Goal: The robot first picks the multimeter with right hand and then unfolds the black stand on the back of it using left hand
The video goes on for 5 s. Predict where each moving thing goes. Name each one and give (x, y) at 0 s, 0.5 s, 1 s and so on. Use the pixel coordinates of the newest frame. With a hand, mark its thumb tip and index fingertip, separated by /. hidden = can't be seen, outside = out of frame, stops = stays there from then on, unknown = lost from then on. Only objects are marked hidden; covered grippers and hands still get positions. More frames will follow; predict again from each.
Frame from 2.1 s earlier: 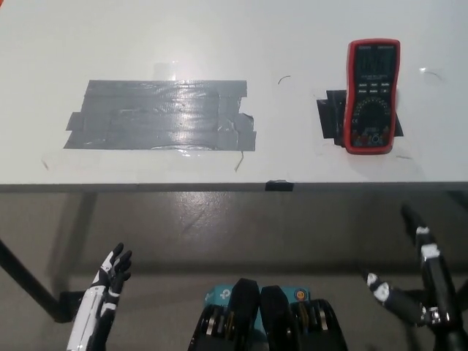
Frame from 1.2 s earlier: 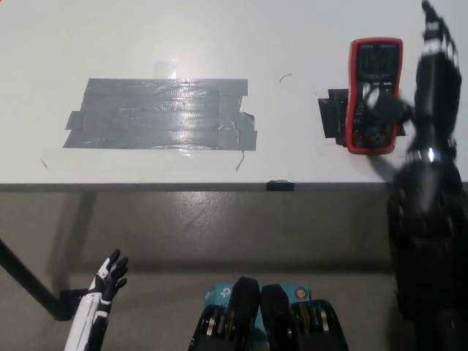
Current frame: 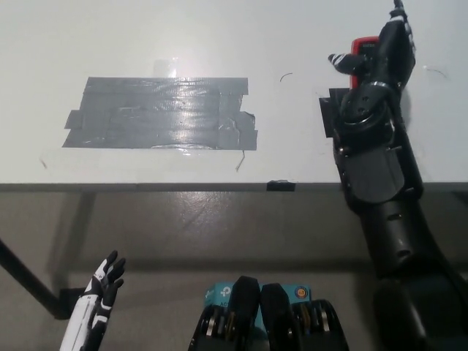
red multimeter: (373, 97) (373, 97) (373, 97) (373, 96) (375, 93) (378, 87) (377, 87) (370, 104) (371, 135) (373, 156) (365, 166)
left hand: (115, 286)/(115, 252) (114, 286)/(115, 253) (112, 285)/(116, 253) (111, 285)/(116, 252) (108, 282)/(116, 249) (108, 278)/(117, 244) (109, 274)/(116, 239) (118, 274)/(116, 242) (122, 280)/(117, 248) (128, 284)/(116, 250) (133, 281)/(115, 242)
right hand: (330, 58)/(397, 1) (342, 74)/(407, 17) (347, 76)/(412, 16) (344, 83)/(409, 27) (343, 87)/(407, 38) (351, 76)/(408, 44) (357, 66)/(412, 56) (367, 76)/(409, 93) (383, 108)/(401, 134) (396, 132)/(388, 153) (397, 141)/(361, 149)

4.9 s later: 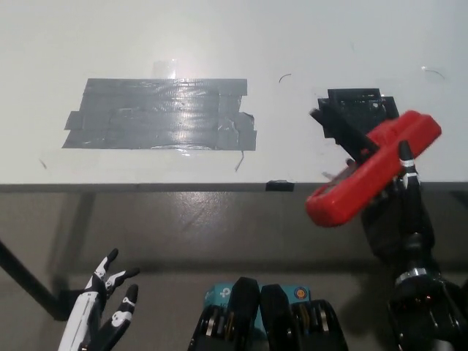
red multimeter: (373, 167) (333, 162) (333, 159) (340, 168) (338, 178) (343, 184) (360, 193) (381, 207) (387, 208) (395, 207) (406, 183)
left hand: (134, 287)/(116, 250) (129, 260)/(111, 211) (57, 314)/(61, 121) (133, 348)/(208, 88) (206, 350)/(289, 71) (216, 350)/(298, 78) (220, 350)/(262, 110) (245, 350)/(276, 109) (270, 350)/(270, 143) (278, 350)/(287, 197) (285, 350)/(304, 217)
right hand: (404, 143)/(374, 157) (371, 129)/(307, 117) (384, 122)/(286, 99) (395, 131)/(303, 76) (393, 142)/(301, 86) (400, 148)/(302, 90) (427, 158)/(316, 87) (458, 174)/(332, 88) (464, 178)/(337, 85) (467, 183)/(343, 78) (467, 161)/(370, 51)

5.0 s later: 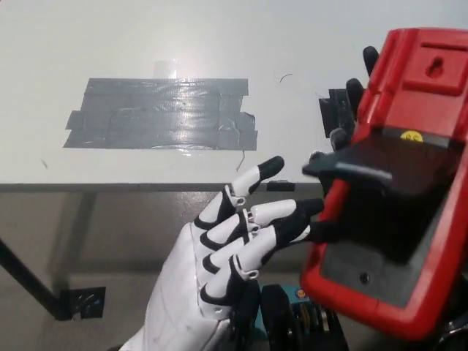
red multimeter: (406, 183) (413, 145) (415, 146) (363, 162) (350, 167) (364, 162) (369, 162) (380, 165) (385, 167) (398, 168) (414, 156)
left hand: (285, 350)/(304, 217) (271, 350)/(287, 218) (132, 340)/(89, 53) (252, 350)/(361, 26) (278, 350)/(391, 66) (260, 350)/(308, 64) (289, 350)/(337, 90) (285, 350)/(324, 118) (285, 350)/(318, 118) (291, 350)/(308, 140) (294, 350)/(310, 177)
right hand: (467, 161)/(370, 51) (467, 121)/(388, 51) (467, 121)/(390, 54) (437, 115)/(323, 86) (421, 119)/(316, 91) (436, 116)/(325, 90) (442, 115)/(329, 86) (458, 118)/(340, 85) (464, 120)/(346, 84) (467, 123)/(359, 80) (467, 113)/(381, 64)

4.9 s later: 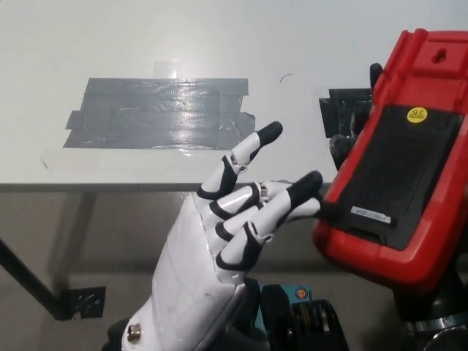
red multimeter: (412, 161) (425, 136) (425, 88) (414, 87) (379, 114) (357, 114) (314, 118) (305, 120) stops
left hand: (300, 350)/(317, 176) (269, 350)/(283, 180) (219, 350)/(214, 202) (205, 350)/(201, 220) (208, 345)/(194, 236) (204, 340)/(186, 241) (196, 337)/(177, 240) (182, 326)/(159, 228) (178, 288)/(152, 186) (172, 250)/(151, 160) (156, 248)/(145, 178)
right hand: (467, 117)/(376, 68) (467, 96)/(401, 50) (467, 62)/(408, 50) (441, 57)/(427, 74) (385, 82)/(411, 91) (344, 87)/(389, 76) (313, 103)/(348, 58) (307, 122)/(325, 70) (319, 74)/(351, 15) (329, 118)/(352, 22) (341, 185)/(366, 109)

